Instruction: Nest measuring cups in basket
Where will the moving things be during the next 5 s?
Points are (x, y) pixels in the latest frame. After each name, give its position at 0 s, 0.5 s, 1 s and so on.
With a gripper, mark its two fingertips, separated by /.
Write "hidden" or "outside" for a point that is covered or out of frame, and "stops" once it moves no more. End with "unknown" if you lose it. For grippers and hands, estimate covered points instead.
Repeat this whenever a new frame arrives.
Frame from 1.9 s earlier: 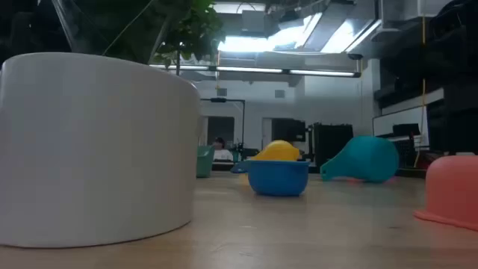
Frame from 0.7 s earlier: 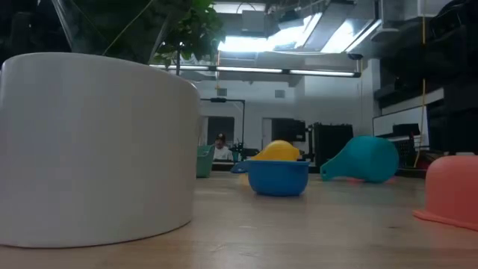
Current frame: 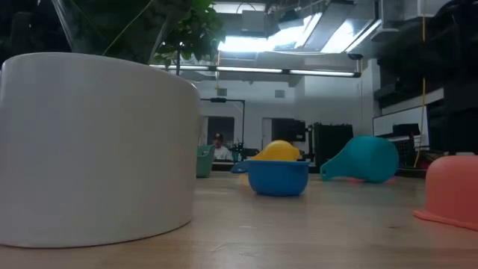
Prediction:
right gripper: (396, 43)/(393, 45) (373, 40)/(371, 42) (361, 53)/(358, 55) (340, 74)/(337, 66) (332, 93)/(329, 86) (342, 118)/(337, 113) (352, 139)/(346, 136) (362, 142)/(356, 140) (369, 145)/(364, 143) (373, 147)/(369, 145) (373, 147)/(369, 145)

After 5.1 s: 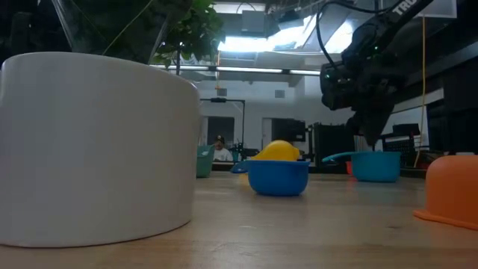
teal measuring cup: (370, 165) (370, 165) (365, 165) (361, 165) (357, 165) stops
right gripper: (373, 147)/(369, 145) (368, 155)/(364, 152) (352, 155)/(349, 152) (355, 151)/(352, 149) (358, 148)/(355, 146) (323, 119)/(320, 116) (301, 100)/(298, 98) (287, 117)/(285, 113) (283, 138)/(281, 133) (284, 150)/(284, 144) (279, 144)/(282, 148)

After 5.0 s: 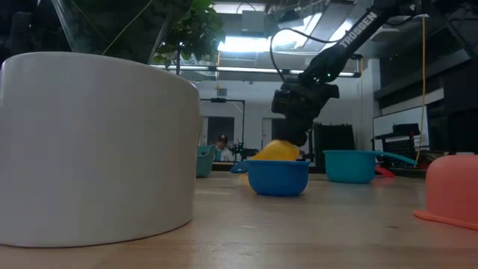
yellow measuring cup: (275, 161) (274, 158) (284, 140) (295, 123) (305, 106) (294, 95) (284, 83) (273, 72) (267, 57) (262, 47) (257, 40)
left gripper: outside outside outside outside outside outside outside (142, 34)/(142, 41) (180, 16)/(186, 36) (198, 7)/(206, 31) (202, 4)/(210, 27)
right gripper: (279, 144)/(282, 148) (276, 142)/(279, 145) (290, 126)/(292, 127) (304, 110)/(305, 109) (318, 94)/(317, 91) (311, 86)/(309, 83) (303, 78)/(301, 75) (296, 70)/(293, 66) (293, 57)/(290, 53) (289, 49)/(286, 44) (284, 43)/(282, 39)

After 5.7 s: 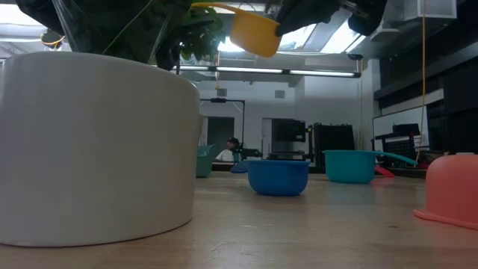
yellow measuring cup: (250, 31) (251, 31) (251, 32) (251, 32) (251, 35) (250, 51) (249, 67) (249, 82) (256, 79) stops
left gripper: (207, 0)/(215, 21) (208, 0)/(215, 17) (210, 1)/(216, 13) (212, 7)/(213, 11) (214, 10)/(214, 13) (218, 28)/(218, 31) (222, 46)/(222, 49) (226, 64)/(226, 66) (234, 63)/(234, 66) stops
right gripper: (278, 35)/(276, 31) (278, 37)/(275, 32) (278, 38)/(275, 34) (278, 38)/(273, 30) (278, 39)/(270, 31) (301, 34)/(295, 28) (325, 29)/(320, 24) (348, 25)/(346, 21) (317, 47)/(313, 39) (289, 61)/(283, 52) (274, 71)/(272, 67)

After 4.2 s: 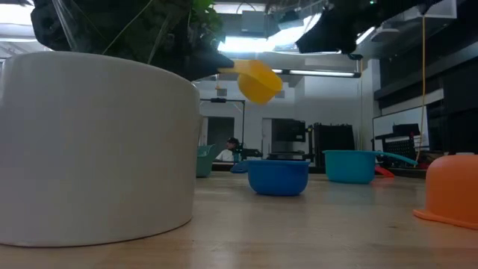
yellow measuring cup: (256, 79) (256, 79) (256, 79) (256, 79) (256, 79) (265, 77) (314, 74) (361, 87) (368, 105) (367, 125) (362, 133)
right gripper: (301, 52)/(295, 43) (281, 66)/(275, 58) (270, 74)/(273, 73) (266, 78)/(271, 77) (265, 79)/(269, 77) (273, 76)/(276, 73) (317, 66)/(315, 62) (354, 75)/(350, 72) (350, 95)/(345, 95) (344, 116)/(340, 117) (338, 124)/(334, 125)

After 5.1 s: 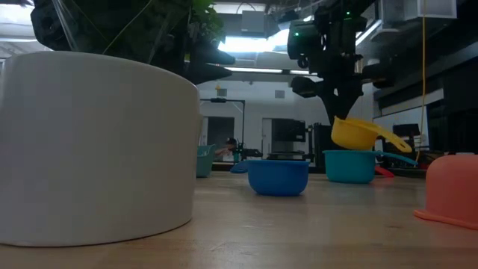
yellow measuring cup: (361, 134) (359, 134) (358, 134) (358, 134) (360, 147) (358, 160) stops
left gripper: (236, 61)/(232, 73) (236, 62)/(232, 75) (236, 63)/(232, 75) (236, 63)/(232, 75) (236, 63)/(232, 75) (236, 63)/(232, 75) (236, 63)/(232, 75) (236, 63)/(232, 75) (240, 59)/(236, 72) (267, 47)/(262, 60) (300, 50)/(293, 62)
right gripper: (337, 125)/(332, 126) (336, 125)/(331, 126) (335, 125)/(331, 126) (336, 125)/(331, 126) (344, 126)/(334, 126) (361, 120)/(349, 118) (389, 101)/(380, 99) (403, 95)/(396, 93) (398, 103)/(389, 103) (394, 110)/(385, 111) (396, 114)/(387, 116)

